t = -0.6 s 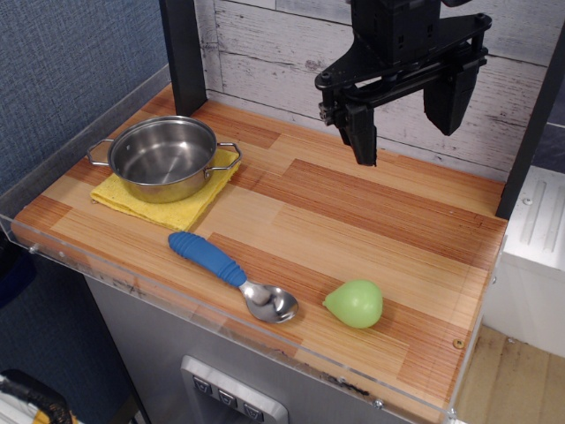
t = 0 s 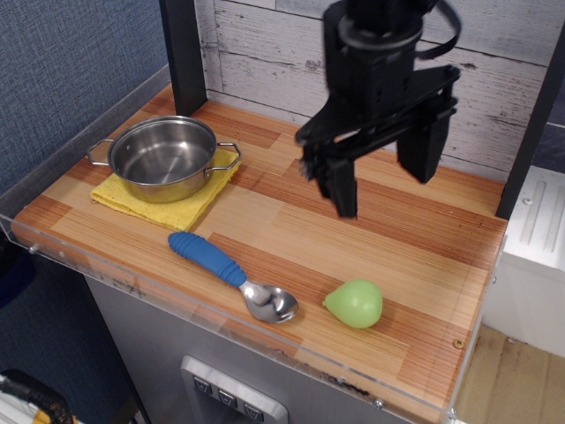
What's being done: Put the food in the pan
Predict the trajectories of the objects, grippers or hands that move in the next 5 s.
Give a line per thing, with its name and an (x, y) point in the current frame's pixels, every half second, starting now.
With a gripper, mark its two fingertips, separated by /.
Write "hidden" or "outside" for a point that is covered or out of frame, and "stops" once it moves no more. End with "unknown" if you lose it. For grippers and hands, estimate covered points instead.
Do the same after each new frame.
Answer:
green toy pear: (356, 304) (356, 304) (356, 304) (353, 305) (348, 307) (345, 306) (351, 295) (357, 284) (337, 246) (277, 175) (223, 135)
black robot gripper: (348, 216)/(423, 182) (333, 254)/(404, 215) (318, 292)/(386, 249) (316, 316)/(381, 274) (323, 332)/(386, 292) (331, 342)/(390, 306) (337, 333)/(395, 301) (344, 323)/(399, 296) (323, 288)/(378, 260) (263, 220)/(320, 186) (214, 177)/(264, 145)

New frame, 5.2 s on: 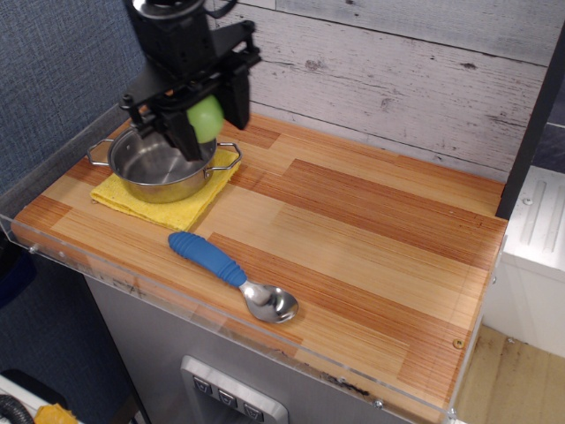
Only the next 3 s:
green toy pear: (201, 119) (167, 112) (154, 120) (169, 135) (182, 148) (186, 161) (191, 166)
silver metal pan: (163, 159) (163, 159) (163, 159) (164, 160) (167, 160) (174, 161) (180, 163)
yellow cloth: (167, 186) (167, 186) (167, 186) (167, 186) (168, 186) (174, 186) (180, 187)
black robot gripper: (194, 160)/(241, 129) (163, 149)/(204, 120) (151, 154)/(187, 127) (166, 168)/(202, 145) (178, 178)/(213, 158) (177, 187)/(216, 165) (177, 191)/(222, 167)

